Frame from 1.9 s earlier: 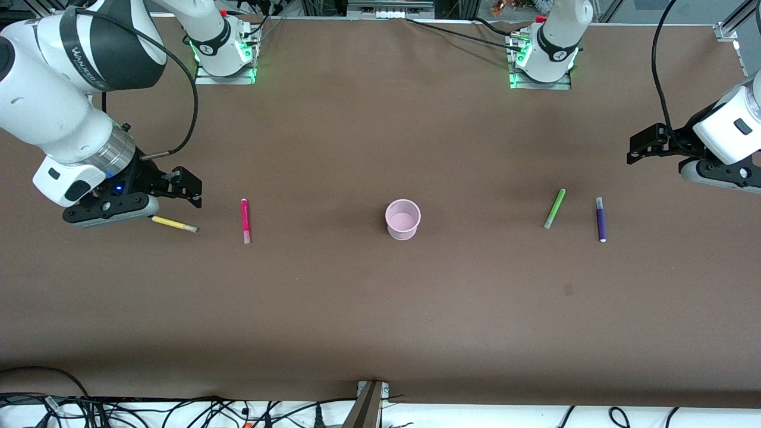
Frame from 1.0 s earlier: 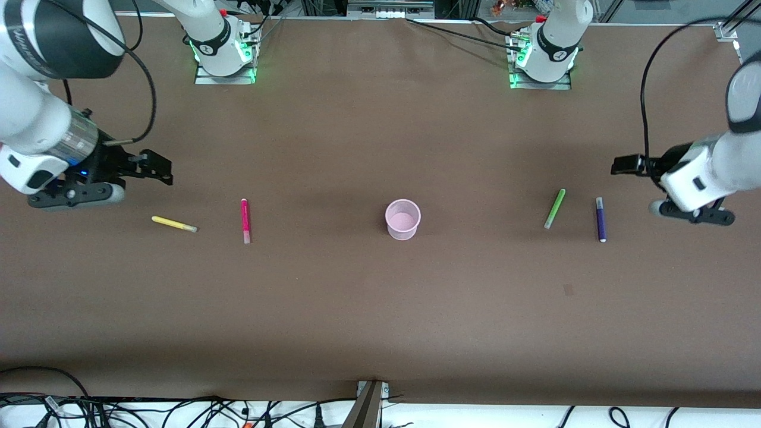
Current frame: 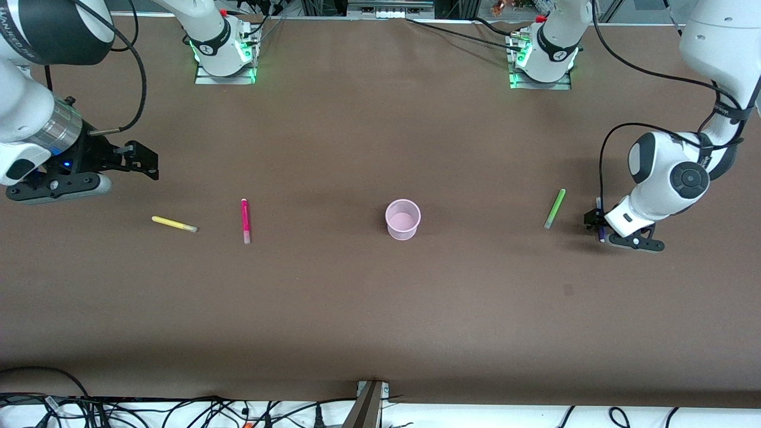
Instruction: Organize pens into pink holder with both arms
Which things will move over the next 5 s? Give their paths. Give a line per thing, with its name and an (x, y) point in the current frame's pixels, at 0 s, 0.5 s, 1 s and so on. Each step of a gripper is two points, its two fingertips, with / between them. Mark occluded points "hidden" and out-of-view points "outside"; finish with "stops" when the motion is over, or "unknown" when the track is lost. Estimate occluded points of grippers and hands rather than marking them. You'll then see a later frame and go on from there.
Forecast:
purple pen: (601, 220) (601, 220) (601, 220) (601, 220) (601, 220) (594, 200) (549, 190) (488, 189) (436, 189) (400, 194) (400, 203)
robot's left gripper: (589, 226)/(621, 232) (584, 227)/(615, 235) (591, 230)/(604, 233) (594, 232)/(600, 233) (594, 234)/(600, 236) (592, 217)/(599, 220) (511, 180)/(518, 184) (460, 160)/(464, 167) (418, 196)/(420, 204) (387, 196)/(388, 203) (387, 206)/(388, 213)
robot's right gripper: (110, 183)/(156, 177) (123, 186)/(168, 179) (133, 189)/(176, 182) (133, 194)/(177, 187) (144, 196)/(188, 188) (152, 196)/(193, 187) (195, 211)/(229, 203) (216, 210)/(244, 205) (232, 206)/(256, 201) stops

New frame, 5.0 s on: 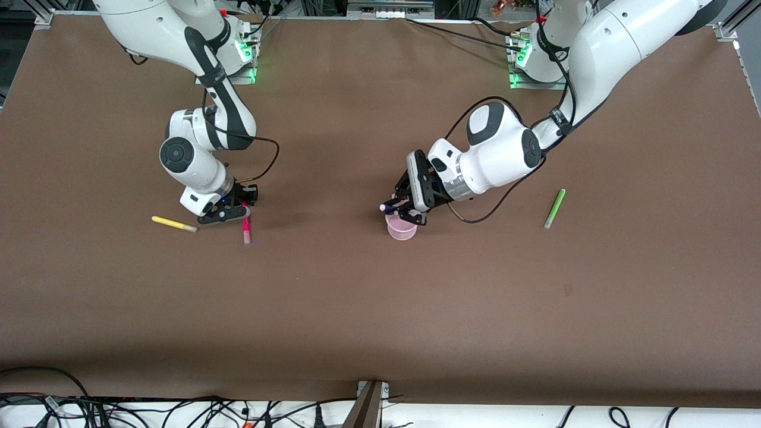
purple pen: (400, 203) (401, 216) stops
pink pen: (245, 221) (245, 221) (252, 216) (260, 212) (277, 205) (317, 193) (365, 177) (399, 189) (412, 199) (417, 206) (417, 212)
robot's left gripper: (387, 206)/(388, 213) (385, 203)/(387, 216) (394, 185)/(400, 220) (439, 173)/(445, 210) (490, 168)/(503, 204) (554, 164)/(584, 195) (612, 159)/(655, 181) (632, 167)/(682, 171) (652, 170)/(700, 167) (649, 171)/(697, 168) (645, 170)/(693, 168)
robot's right gripper: (238, 206)/(252, 203) (241, 206)/(247, 204) (250, 199)/(255, 198) (259, 191)/(264, 191) (277, 183)/(283, 184) (320, 175)/(325, 178) (377, 154)/(382, 159) (410, 171)/(414, 176) (424, 182)/(428, 188) (428, 187)/(431, 193) (430, 194)/(433, 199)

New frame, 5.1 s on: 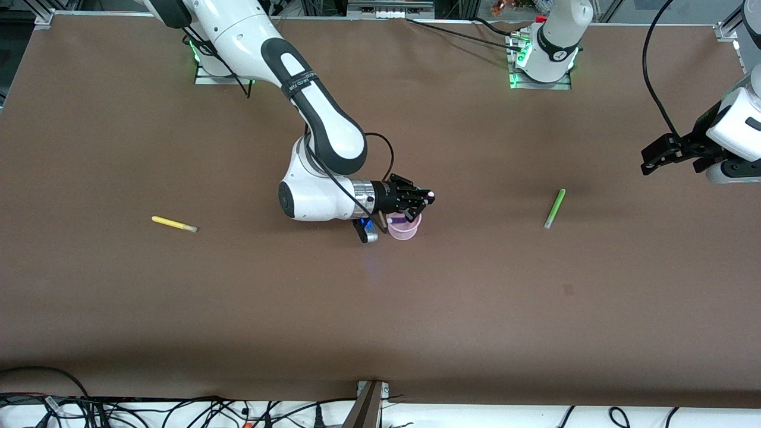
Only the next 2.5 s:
robot's right gripper: (429, 195)/(432, 200) (424, 199)/(427, 204) (416, 204)/(422, 214) (396, 203)/(416, 222) (331, 216)/(360, 232) (201, 184)/(239, 189)

